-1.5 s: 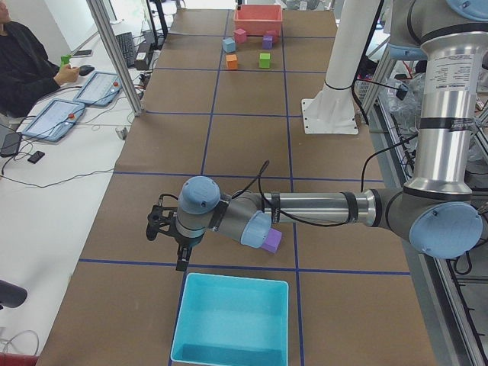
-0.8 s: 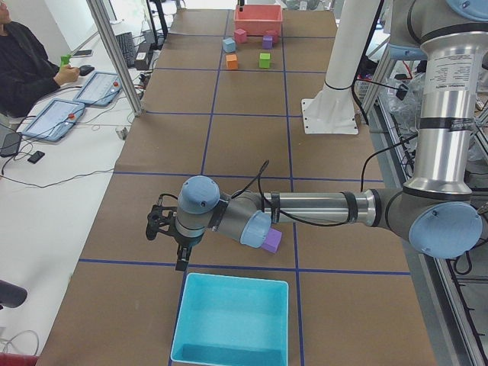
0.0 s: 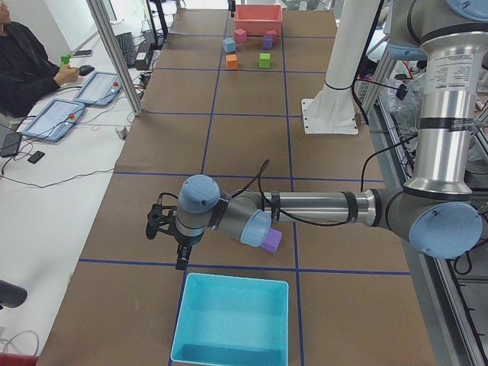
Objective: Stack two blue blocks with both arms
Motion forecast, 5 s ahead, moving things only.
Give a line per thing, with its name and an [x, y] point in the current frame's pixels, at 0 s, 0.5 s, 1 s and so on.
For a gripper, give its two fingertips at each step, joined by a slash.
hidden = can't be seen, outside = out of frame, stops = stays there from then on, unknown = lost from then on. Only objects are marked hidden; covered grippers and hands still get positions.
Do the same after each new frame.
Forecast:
light blue block: [229, 45] [229, 45] [229, 45] [229, 45] [229, 45] [229, 45] [229, 45] [228, 46] [225, 48] [223, 50] [226, 60]
robot's left gripper: [180, 264]/[186, 236] [180, 264]/[186, 236] [180, 264]/[186, 236] [180, 264]/[186, 236] [181, 264]/[186, 236] [181, 264]/[186, 236] [181, 264]/[186, 235] [180, 264]/[186, 236] [180, 264]/[185, 236] [169, 250]/[175, 222] [171, 227]/[179, 203]
robot's right gripper: [232, 18]/[230, 12] [229, 33]/[224, 27] [230, 39]/[224, 33] [230, 41]/[223, 34] [231, 44]/[224, 38] [231, 46]/[224, 40] [231, 47]/[225, 42] [231, 48]/[227, 44] [224, 44]/[220, 41] [221, 48]/[218, 44] [233, 69]/[231, 64]

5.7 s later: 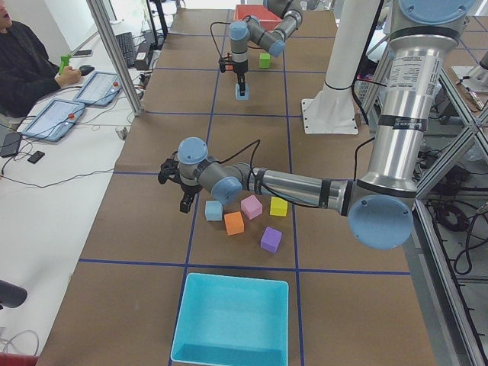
light blue block: [242, 91] [241, 99] [239, 105] [239, 108] stops
light blue block: [213, 210] [213, 210] [213, 210] [213, 210] [214, 210] [214, 210] [214, 211] [212, 205] [207, 190] [202, 175] [212, 143]
robot's left gripper: [187, 210]/[196, 190] [195, 207]/[203, 189] [198, 212]/[205, 193] [199, 213]/[206, 195] [200, 215]/[207, 196] [204, 216]/[210, 198] [210, 220]/[215, 201] [213, 223]/[217, 206] [212, 216]/[215, 205] [202, 182]/[206, 172] [216, 125]/[219, 116]
robot's right gripper: [243, 95]/[242, 89] [242, 103]/[241, 97] [240, 109]/[240, 103] [241, 111]/[241, 105] [239, 104]/[239, 94] [229, 74]/[229, 65] [221, 62]/[221, 53] [216, 53]/[216, 45] [215, 50]/[214, 41] [210, 35]/[209, 27] [208, 16]/[206, 8]

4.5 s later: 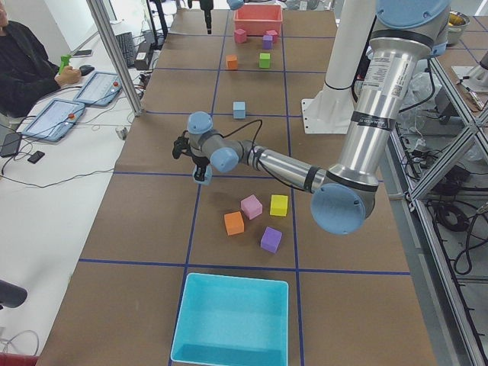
light blue block: [202, 175] [212, 143] [222, 111] [229, 97] [232, 98] [236, 100] stops
robot's left gripper: [202, 181]/[205, 171] [216, 124]/[219, 115] [225, 104]/[228, 96] [232, 101]/[234, 94] [236, 103]/[238, 96] [236, 105]/[238, 98] [235, 105]/[239, 93] [216, 99]/[221, 85] [179, 111]/[188, 96] [155, 151]/[167, 132] [159, 210]/[170, 185]
robot's right gripper: [210, 35]/[209, 27] [208, 16]/[206, 8] [209, 9]/[207, 1] stops

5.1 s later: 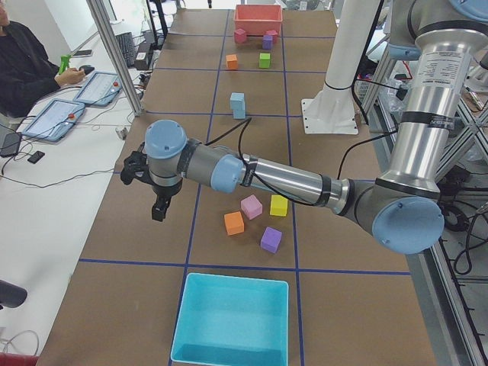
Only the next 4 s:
robot's left gripper: [161, 215]/[172, 190] [182, 235]/[191, 208] [201, 237]/[209, 209] [202, 240]/[210, 212] [202, 241]/[209, 213] [204, 245]/[211, 216] [207, 254]/[212, 225] [211, 258]/[215, 229] [211, 259]/[215, 230]
robot's right gripper: [210, 9]/[208, 1] [211, 9]/[210, 1] [219, 7]/outside [225, 7]/outside [231, 7]/outside stops

